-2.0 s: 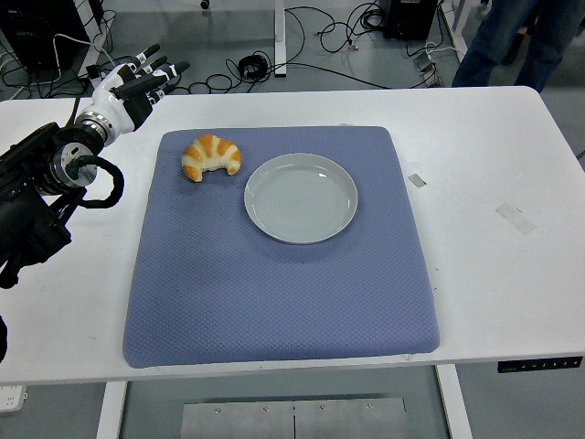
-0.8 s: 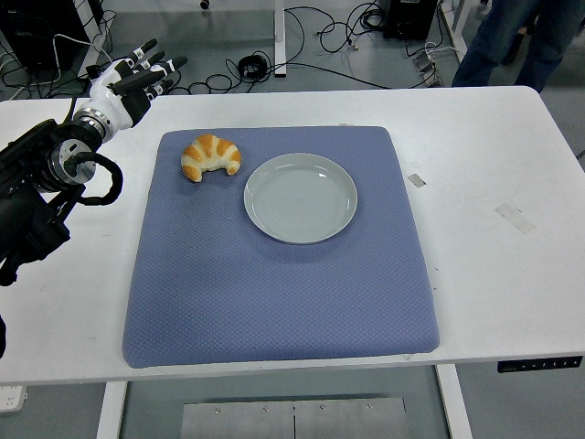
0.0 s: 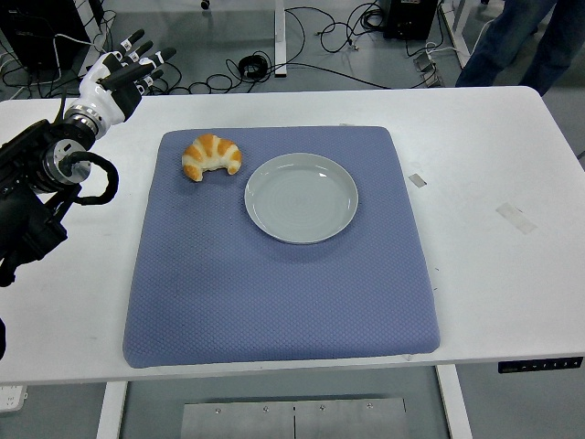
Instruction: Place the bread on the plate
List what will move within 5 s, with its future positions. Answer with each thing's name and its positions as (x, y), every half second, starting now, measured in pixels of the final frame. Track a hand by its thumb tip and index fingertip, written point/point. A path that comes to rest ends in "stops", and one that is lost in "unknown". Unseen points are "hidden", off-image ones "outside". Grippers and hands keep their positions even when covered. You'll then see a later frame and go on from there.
black and white robot hand: (175, 51)/(143, 32) (169, 30)/(136, 7) (189, 56)/(153, 11) (197, 82)/(177, 18) (206, 100)/(189, 33) (192, 152)/(186, 91) (204, 160)/(203, 100) (207, 162)/(207, 103) (218, 167)/(224, 113) (215, 168)/(224, 126) (213, 154)/(220, 131)

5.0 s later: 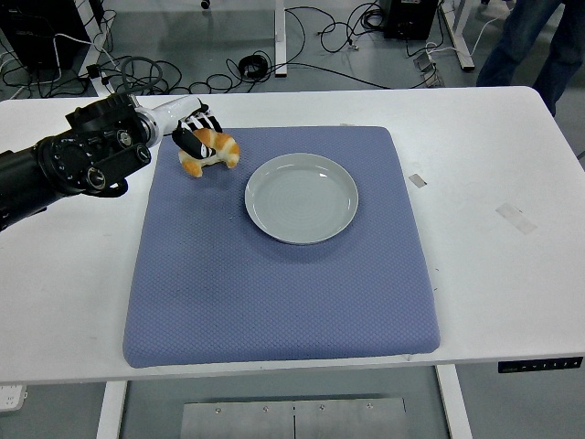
croissant bread: (209, 150) (242, 138) (271, 142) (285, 164) (286, 165) (292, 172) (292, 178) (289, 174) stops
black and white robot hand: (213, 154)/(220, 131) (246, 142)/(254, 120) (276, 147)/(287, 125) (290, 169)/(303, 147) (291, 170)/(303, 148) (297, 177)/(310, 156) (297, 183)/(311, 161) (298, 186)/(318, 126) (306, 94)/(320, 18) (279, 58)/(243, 1) (251, 44)/(210, 4)

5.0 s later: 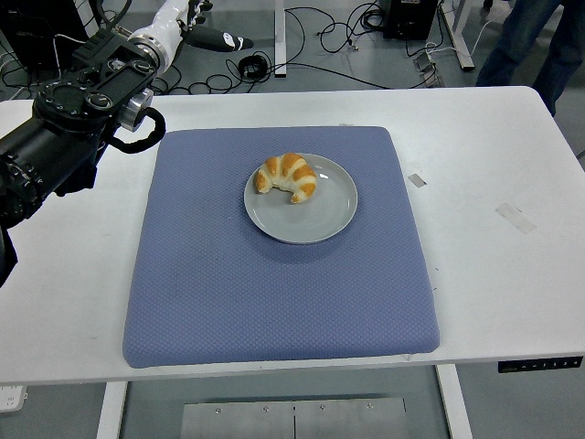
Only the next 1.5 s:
black and white robot hand: (252, 44)/(211, 5) (237, 46)/(196, 4) (199, 38)/(158, 35) (197, 56)/(160, 55)

